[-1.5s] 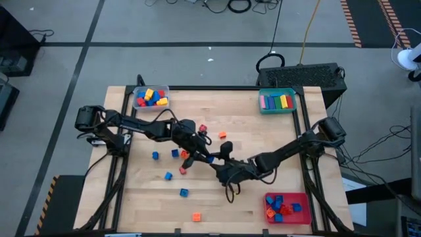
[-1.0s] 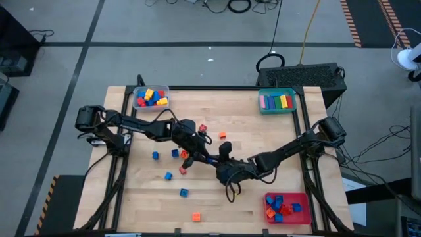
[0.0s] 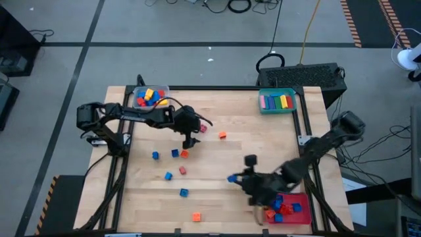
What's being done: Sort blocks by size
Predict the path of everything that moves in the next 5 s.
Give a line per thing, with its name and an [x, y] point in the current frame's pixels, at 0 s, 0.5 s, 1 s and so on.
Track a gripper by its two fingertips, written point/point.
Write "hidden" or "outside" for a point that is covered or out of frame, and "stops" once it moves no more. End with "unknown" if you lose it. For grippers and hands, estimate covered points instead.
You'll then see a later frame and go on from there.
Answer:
blue block: [232, 178] [251, 190] [269, 202] [282, 214] [279, 218] [279, 218] [279, 218] [279, 218] [279, 218] [279, 218] hidden
red block: [203, 128] [203, 128] [204, 128] [204, 128] [210, 140] [218, 157] [221, 160] [222, 161] [236, 176] [254, 194] [274, 204]
robot's left gripper: [200, 127]/[200, 142] [201, 121]/[205, 134] [200, 121]/[206, 131] [204, 125]/[207, 130] [213, 133]/[214, 139] [224, 157]/[221, 163] [227, 160]/[224, 166] [228, 161]/[225, 166] [227, 151]/[224, 159] [224, 138]/[223, 150] [222, 132]/[223, 146]
robot's right gripper: [234, 180]/[234, 176] [270, 201]/[270, 198] [283, 212]/[284, 209] [289, 218]/[293, 212] [263, 195]/[265, 186] [233, 171]/[234, 162] [224, 166]/[223, 158] [220, 162]/[219, 158] [228, 165]/[228, 162] [256, 197]/[256, 193] [279, 207]/[281, 203]

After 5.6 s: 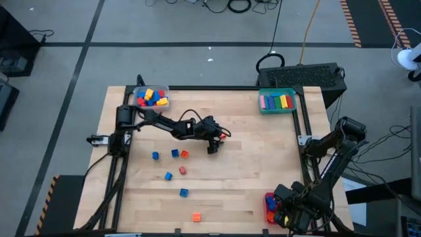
orange block: [222, 135] [222, 136] [226, 153] [227, 161] [228, 163] [229, 165] [234, 170] hidden hidden hidden hidden
robot's left gripper: [222, 129]/[224, 142] [223, 134]/[224, 138] [229, 154]/[229, 157] [231, 163]/[230, 166] [233, 167]/[231, 170] [233, 167]/[231, 171] [234, 160]/[231, 164] [231, 151]/[229, 158] [227, 151]/[226, 158] [211, 142]/[211, 149] [194, 145]/[195, 153]
robot's right gripper: [277, 209]/[282, 202] [265, 203]/[267, 197] [241, 179]/[243, 170] [231, 171]/[231, 157] [230, 168]/[230, 157] [230, 166]/[230, 161] [238, 179]/[237, 173] [272, 212]/[272, 206] [279, 208]/[282, 200] [257, 191]/[263, 180] [241, 178]/[247, 168]

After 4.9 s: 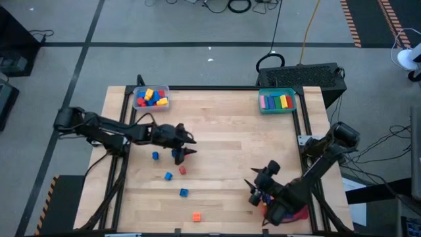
blue block: [175, 153] [175, 153] [175, 153] [175, 153] [176, 154] [180, 157] [186, 161] [199, 165] [205, 168] [214, 170] [241, 184]
robot's left gripper: [197, 144]/[197, 152] [186, 150]/[186, 158] [179, 151]/[180, 159] [176, 148]/[177, 156] [174, 146]/[175, 158] [177, 150]/[178, 156] [189, 159]/[189, 165] [203, 165]/[202, 171] [211, 169]/[210, 174] [212, 167]/[209, 176] [203, 151]/[203, 162]
robot's right gripper: [245, 178]/[251, 169] [228, 174]/[234, 164] [216, 169]/[220, 159] [215, 169]/[219, 159] [215, 169]/[219, 159] [215, 169]/[219, 159] [214, 174]/[215, 163] [207, 173]/[206, 164] [208, 171]/[207, 164] [210, 172]/[209, 169] [242, 187]/[242, 183]

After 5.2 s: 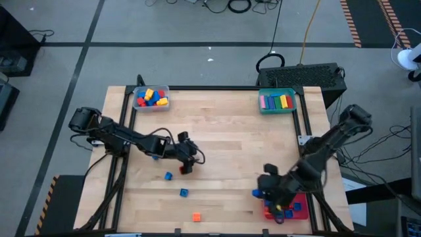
blue block: [257, 193] [276, 205] [281, 209] [282, 212] [282, 213] [282, 213] hidden [284, 213] stops
orange block: hidden [188, 155] [188, 155] [188, 155] [187, 155] [186, 155] [189, 158] [202, 169] [207, 176] stops
robot's left gripper: [198, 147]/[200, 159] [185, 144]/[189, 155] [184, 143]/[189, 154] [184, 143]/[190, 156] [186, 144]/[192, 157] [183, 145]/[189, 158] [187, 150]/[189, 156] [205, 169]/[205, 175] [210, 174]/[208, 180] stops
robot's right gripper: [258, 197]/[258, 193] [281, 211]/[281, 207] [281, 209]/[284, 200] [281, 208]/[284, 199] [281, 207]/[284, 198] [279, 206]/[283, 197] [271, 200]/[274, 191] [234, 191]/[235, 181] [214, 183]/[213, 175] [209, 179]/[207, 171] [206, 179]/[205, 173]

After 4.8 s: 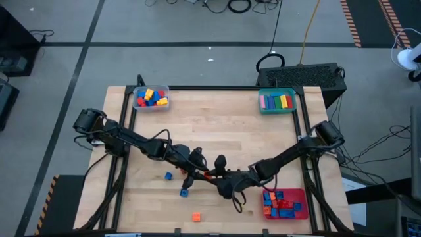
orange block: [207, 175] [209, 175] [228, 186] [251, 199] [264, 205] [271, 206] [271, 211] [271, 211] [271, 211] [271, 211] hidden
red block: [184, 171] [184, 171] [184, 171] [184, 171] [184, 171] [184, 171] [184, 171] [184, 171] [184, 170] [184, 169] [199, 181]
robot's left gripper: [210, 174]/[209, 180] [211, 174]/[209, 180] [201, 157]/[202, 172] [190, 155]/[193, 171] [179, 153]/[183, 169] [179, 153]/[183, 168] [178, 152]/[182, 167] [185, 161]/[188, 176] [184, 160]/[188, 174] [187, 165]/[188, 171] [204, 181]/[203, 187]
robot's right gripper: [207, 180]/[205, 174] [206, 176]/[205, 173] [224, 184]/[224, 180] [251, 208]/[251, 204] [263, 210]/[264, 205] [274, 209]/[275, 205] [276, 195]/[281, 190] [268, 199]/[272, 193] [266, 200]/[270, 195] [262, 200]/[265, 194] [229, 202]/[229, 193]

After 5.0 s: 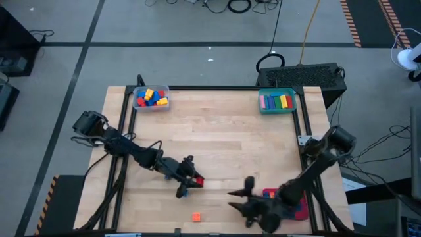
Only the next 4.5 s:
red block: [199, 181] [203, 179] [204, 178] [204, 178] [210, 178] [241, 188] [272, 199] [278, 199] [279, 196] [279, 194]
robot's left gripper: [204, 181]/[203, 187] [208, 179]/[207, 185] [209, 176]/[208, 182] [209, 178]/[208, 183] [205, 172]/[203, 184] [182, 164]/[185, 175] [168, 166]/[173, 177] [165, 165]/[171, 175] [164, 166]/[171, 176] [165, 169]/[171, 179]
robot's right gripper: [229, 202]/[229, 193] [210, 187]/[209, 175] [204, 183]/[202, 172] [203, 182]/[201, 177] [209, 180]/[209, 174] [247, 209]/[246, 202] [276, 210]/[279, 205] [278, 196]/[284, 190] [272, 195]/[279, 189] [272, 195]/[278, 189]

